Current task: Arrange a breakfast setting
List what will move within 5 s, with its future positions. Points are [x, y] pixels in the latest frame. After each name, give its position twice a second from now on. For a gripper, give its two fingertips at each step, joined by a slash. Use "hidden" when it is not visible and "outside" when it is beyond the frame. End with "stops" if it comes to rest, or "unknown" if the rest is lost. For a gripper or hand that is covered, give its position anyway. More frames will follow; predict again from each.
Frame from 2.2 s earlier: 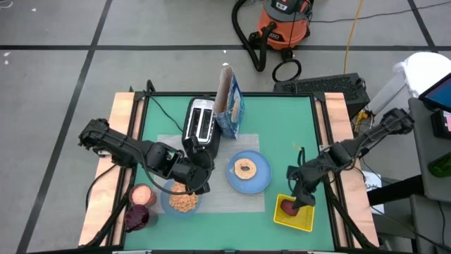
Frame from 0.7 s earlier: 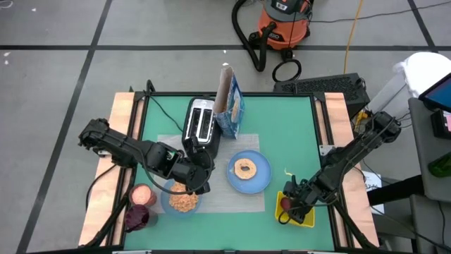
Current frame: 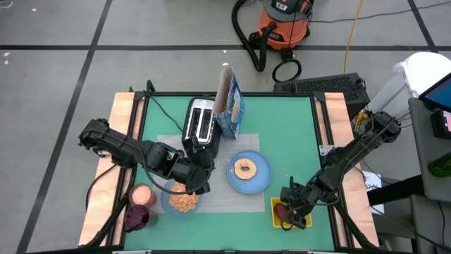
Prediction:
dark red fruit: [282, 211] [281, 209] [281, 209] [279, 205] [274, 194] [270, 182] [264, 174] [257, 167] [253, 164] [254, 166] [255, 167]
robot's left gripper: [212, 158]/[215, 167] [212, 158]/[215, 167] [212, 158]/[215, 167] [212, 158]/[215, 167] [212, 158]/[215, 167] [213, 158]/[215, 167] [231, 156]/[232, 166] [242, 154]/[243, 164] [247, 152]/[247, 164] [249, 157]/[247, 172] [253, 159]/[251, 173]
robot's right gripper: [287, 222]/[288, 207] [286, 218]/[290, 206] [284, 220]/[287, 208] [283, 217]/[285, 208] [284, 217]/[286, 209] [273, 194]/[277, 192] [261, 168]/[266, 172] [255, 161]/[258, 167] [250, 163]/[254, 171] stops

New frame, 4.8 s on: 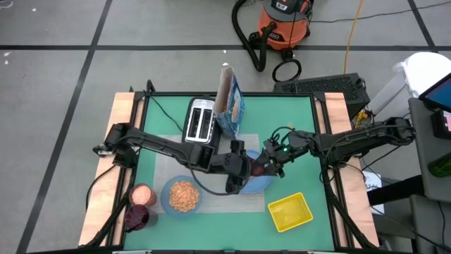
dark red fruit: [255, 167] [255, 167] [255, 167] [254, 167] [251, 167] [243, 167] [238, 167] [238, 164] [238, 160] stops
robot's left gripper: [252, 158]/[251, 173] [253, 158]/[251, 173] [253, 158]/[252, 173] [253, 159]/[252, 170] [251, 159]/[250, 170] [240, 160]/[240, 172] [235, 160]/[236, 171] [235, 155]/[237, 166] [235, 151]/[237, 162] stops
robot's right gripper: [251, 166]/[255, 173] [251, 166]/[256, 174] [251, 166]/[255, 173] [251, 167]/[255, 173] [253, 168]/[253, 170] [255, 166]/[252, 162] [251, 155]/[249, 143] [253, 165]/[249, 148] [248, 166]/[245, 148] [242, 167]/[239, 148] [241, 162]/[240, 151]

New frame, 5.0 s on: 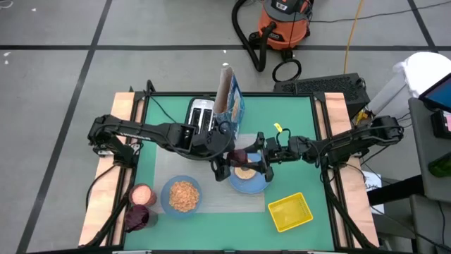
dark red fruit: [237, 158] [237, 158] [237, 158] [244, 155] [256, 146] [263, 135] [262, 128] [264, 135] [263, 138] [261, 138] [259, 138]
robot's left gripper: [235, 151]/[237, 162] [235, 151]/[237, 162] [235, 148]/[238, 164] [223, 145]/[225, 165] [198, 141]/[200, 162] [191, 147]/[195, 165] [194, 148]/[197, 166] stops
robot's right gripper: [241, 162]/[240, 151] [241, 162]/[240, 152] [241, 162]/[240, 153] [246, 162]/[244, 152] [259, 151]/[261, 142] [265, 136]/[269, 128] [261, 128]/[267, 125] [261, 135]/[267, 132] [261, 138]/[266, 134] [256, 139]/[261, 134] [255, 140]/[260, 135]

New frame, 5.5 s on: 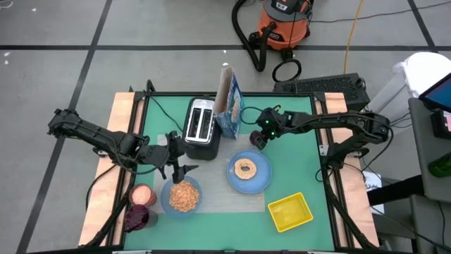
robot's left gripper: [195, 148]/[199, 166] [195, 148]/[199, 166] [195, 148]/[199, 166] [195, 148]/[199, 166] [195, 149]/[200, 166] [188, 175]/[189, 188] [127, 223]/[144, 226] [110, 236]/[127, 245] [114, 232]/[133, 239] [122, 231]/[142, 237] [124, 233]/[140, 238]
robot's right gripper: [253, 140]/[259, 134] [252, 142]/[261, 133] [252, 142]/[261, 132] [252, 140]/[260, 130] [255, 136]/[260, 125] [256, 138]/[262, 126] stops

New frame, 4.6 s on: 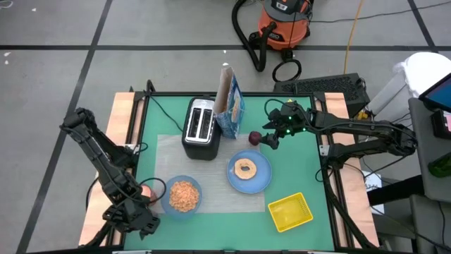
metal spoon: hidden hidden hidden hidden hidden [130, 223] [123, 223] [128, 224] [157, 214] [187, 205] [204, 190]
robot's left gripper: [123, 234]/[142, 240] [124, 233]/[139, 237] [127, 234]/[136, 237] [129, 234]/[134, 236] [125, 235]/[130, 237] [119, 229]/[123, 230] [104, 224]/[109, 224] [101, 226]/[105, 226] [136, 219]/[140, 218] [175, 215]/[179, 214] [197, 203]/[200, 202]

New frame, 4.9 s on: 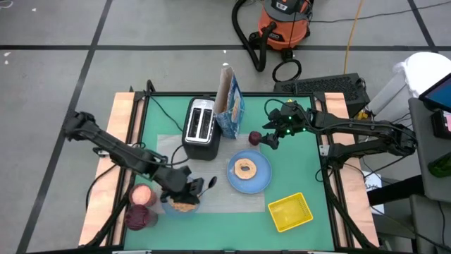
metal spoon: [203, 191] [206, 183] [209, 183] [211, 183] [211, 183] [213, 185] [214, 193] stops
robot's left gripper: [195, 203]/[199, 202] [199, 196]/[203, 196] [198, 192]/[202, 191] [203, 199]/[207, 198] [204, 199]/[208, 198] [205, 199]/[209, 199] [204, 198]/[211, 199] [205, 196]/[212, 198] [210, 169]/[213, 175] [188, 129]/[188, 139] [145, 115]/[145, 127]

